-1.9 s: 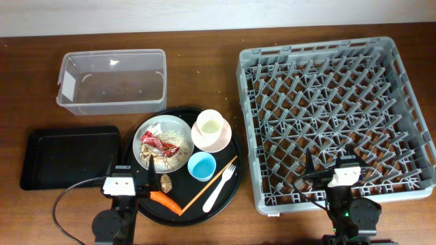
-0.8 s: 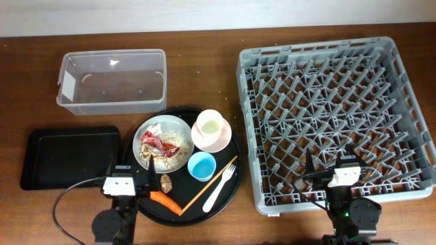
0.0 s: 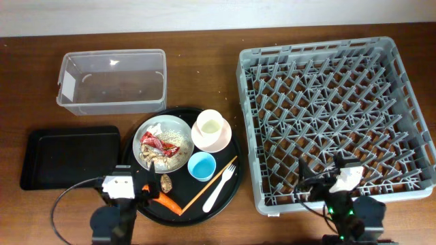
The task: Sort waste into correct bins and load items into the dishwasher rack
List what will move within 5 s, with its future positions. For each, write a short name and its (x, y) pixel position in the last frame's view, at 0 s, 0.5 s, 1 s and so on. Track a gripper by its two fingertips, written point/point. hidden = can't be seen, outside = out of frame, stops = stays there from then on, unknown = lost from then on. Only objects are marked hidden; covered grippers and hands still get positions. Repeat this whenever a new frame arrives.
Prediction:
red wrapper: (159, 144) (159, 144) (161, 144) (165, 145) (154, 109) (151, 86) (156, 87) (157, 85) stops
robot's left gripper: (114, 163)/(151, 163) (117, 161)/(154, 162) (142, 161)/(173, 153) (159, 152)/(164, 149) (159, 146)/(159, 146) (130, 75)/(144, 70) (135, 125)/(148, 121) (144, 140)/(153, 137) (149, 134)/(150, 133) (147, 135)/(147, 135) (140, 88)/(140, 88)
robot's right gripper: (301, 159)/(334, 155) (302, 161)/(336, 162) (297, 159)/(329, 165) stops

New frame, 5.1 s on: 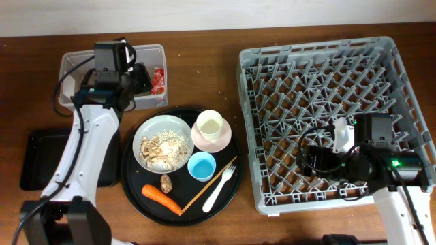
red wrapper: (157, 82) (157, 82) (154, 84) (150, 87) (146, 90) hidden hidden hidden hidden hidden hidden
cream cup: (210, 125) (210, 125) (210, 125) (211, 125) (212, 125) (238, 123) (258, 130) (259, 129) (258, 129) (308, 126) (371, 151)
clear plastic bin: (113, 79) (113, 79) (112, 82) (110, 86) (109, 89) stops
robot's left gripper: (139, 75)/(139, 75) (137, 80)/(152, 76) (140, 99)/(153, 96) (165, 102)/(187, 99) (201, 124)/(201, 124) (224, 113)/(224, 113) (246, 126)/(246, 126) (248, 126)/(248, 126) (247, 126)/(248, 126) (192, 127)/(198, 127) (166, 127)/(171, 127)
robot's right gripper: (298, 161)/(330, 167) (298, 161)/(330, 167) (298, 162)/(330, 167) (298, 163)/(330, 168) (298, 166)/(330, 171) (283, 152)/(309, 145) (271, 151)/(282, 129) (262, 153)/(269, 129) (263, 148)/(268, 131) (304, 141)/(321, 142) (384, 157)/(402, 169)

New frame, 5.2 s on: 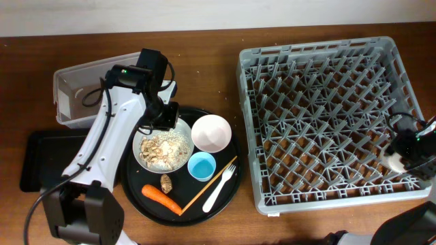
cream cup: (396, 161) (383, 159) (383, 161) (383, 161) (383, 161) hidden hidden (384, 160) (386, 159) (389, 159) (392, 159)
blue cup: (202, 166) (202, 166) (202, 166) (200, 166) (239, 127) (247, 124) (252, 130) (275, 128) (340, 131) (370, 137) (366, 141)
robot's left gripper: (165, 127)/(170, 127) (164, 128)/(171, 129) (186, 161)/(196, 163) (189, 166)/(189, 166) (223, 126)/(223, 126) (229, 120)/(229, 120) (236, 129)/(236, 129) (214, 126)/(218, 128) (158, 130)/(166, 130) (158, 130)/(165, 130) (159, 129)/(170, 130)
robot's right gripper: (386, 154)/(408, 170) (355, 138)/(379, 160) (290, 151)/(319, 153) (291, 151)/(321, 153) (277, 149)/(296, 143) (262, 146)/(258, 121) (262, 141)/(257, 121) (260, 141)/(261, 128) (369, 124)/(387, 132) (361, 126)/(393, 142) (318, 126)/(344, 140)

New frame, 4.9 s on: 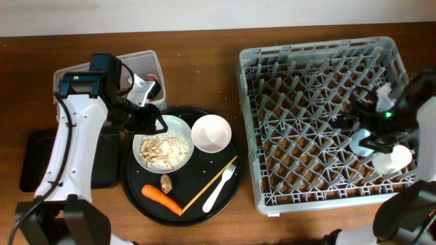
pink bowl: (211, 133) (211, 133) (211, 134) (226, 123) (258, 101) (373, 53) (368, 69) (352, 67) hidden hidden hidden
white plastic fork: (219, 188) (219, 188) (219, 188) (218, 190) (214, 194) stops
robot's left gripper: (157, 129)/(167, 130) (104, 150)/(137, 142) (99, 151)/(133, 140) (99, 151)/(133, 140) (99, 151)/(133, 140) (99, 151)/(133, 140) (102, 147)/(135, 136) (102, 147)/(135, 135) (102, 147)/(136, 135) (120, 138)/(154, 128) (193, 133)/(221, 135)
robot's right gripper: (335, 125)/(360, 142) (221, 144)/(253, 132) (218, 138)/(233, 136) (227, 142)/(233, 141) (269, 98)/(269, 98) (395, 56)/(396, 56) (370, 70)/(370, 70) (347, 86)/(353, 85) (335, 93)/(348, 94) (258, 123)/(275, 121) (297, 120)/(317, 121)

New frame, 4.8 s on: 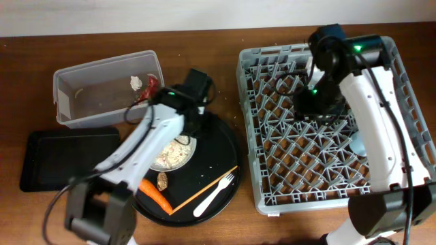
grey plate: (166, 142) (167, 142) (166, 142) (168, 144) (157, 153) (141, 147) (99, 150) (90, 145) (97, 137) (97, 130) (87, 130)
rice and food scraps: (166, 148) (167, 148) (166, 148) (168, 152) (158, 160) (143, 153) (103, 155) (92, 151) (93, 154) (94, 157) (94, 158)
orange carrot: (155, 195) (155, 195) (155, 195) (157, 197) (163, 202) stops
robot's left gripper: (183, 130)/(213, 131) (195, 142)/(223, 144) (196, 147)/(212, 148) (199, 148)/(199, 148) (187, 155)/(187, 155) (182, 149)/(182, 149) (125, 137)/(125, 137) (122, 127)/(122, 127) (118, 123)/(118, 123) (100, 124)/(100, 124) (84, 127)/(84, 127)
robot's right gripper: (295, 120)/(316, 121) (297, 120)/(317, 121) (297, 120)/(317, 121) (297, 120)/(317, 121) (297, 120)/(317, 121) (297, 120)/(317, 121) (309, 118)/(329, 119) (341, 115)/(361, 121) stops

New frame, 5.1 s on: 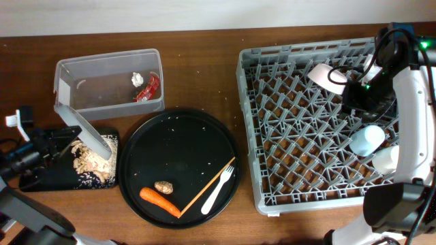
grey plate: (84, 131) (82, 137) (145, 122) (187, 144) (196, 149) (198, 150) (198, 150) (198, 150) (195, 153) stops
robot's left gripper: (81, 128)/(81, 128) (76, 131)/(76, 131) (148, 126)/(148, 126) (210, 145)/(210, 145) (200, 157)/(213, 162) (102, 146)/(133, 139) stops
robot's right gripper: (341, 115)/(361, 121) (341, 115)/(361, 121) (340, 115)/(361, 121) (338, 123)/(358, 128) (336, 123)/(360, 129) (242, 132)/(266, 126) (213, 159)/(235, 155) (216, 165)/(229, 163) (224, 158)/(229, 157) (218, 150)/(226, 149) (221, 152)/(224, 152)

